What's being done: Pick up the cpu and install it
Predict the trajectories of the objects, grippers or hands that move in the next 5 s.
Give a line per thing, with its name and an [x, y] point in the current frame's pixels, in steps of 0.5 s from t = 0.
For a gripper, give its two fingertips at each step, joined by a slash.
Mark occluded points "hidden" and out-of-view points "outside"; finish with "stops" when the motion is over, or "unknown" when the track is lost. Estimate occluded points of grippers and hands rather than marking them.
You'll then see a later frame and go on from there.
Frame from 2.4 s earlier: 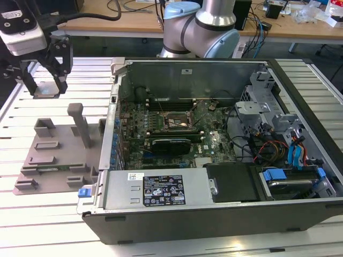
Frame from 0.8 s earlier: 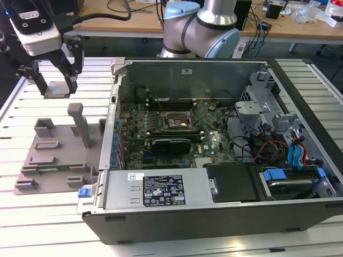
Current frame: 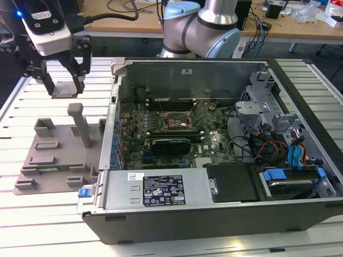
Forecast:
square silver CPU: [65, 90] [73, 90] [81, 90] [89, 89] [95, 89] [102, 89] [108, 89] [113, 88] [122, 87] [131, 85] [137, 85]
gripper: [81, 92]/[57, 94] [90, 92]/[66, 94] [95, 92]/[72, 94] [104, 92]/[81, 94] [110, 92]/[87, 94] [115, 92]/[92, 93] [122, 91]/[99, 93] [127, 91]/[104, 92] [137, 89]/[114, 91] [144, 88]/[122, 89] [149, 87]/[127, 89]

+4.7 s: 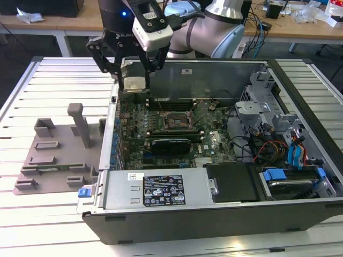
square silver CPU: [135, 85] [138, 85] [139, 84] [145, 84] [153, 84] [157, 86] [160, 88] [162, 89] [165, 91] [168, 92] [171, 94]
gripper: [147, 87]/[125, 89] [150, 88]/[128, 89] [151, 87]/[130, 89] [157, 85]/[136, 86] [163, 87]/[143, 88] [167, 89]/[147, 90] [170, 90]/[150, 91] [172, 91]/[152, 92] [174, 93]/[155, 94] [177, 94]/[158, 95] [180, 95]/[161, 97]

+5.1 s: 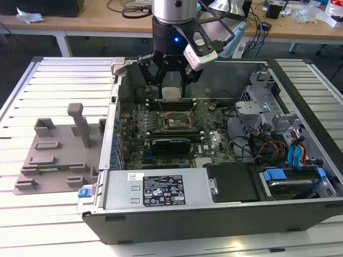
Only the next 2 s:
square silver CPU: [171, 94] [173, 95] [175, 96] [177, 97] [178, 97]
gripper: [180, 96]/[162, 97] [184, 97]/[165, 98] [185, 97]/[167, 99] [186, 99]/[168, 100] [186, 100]/[169, 101]

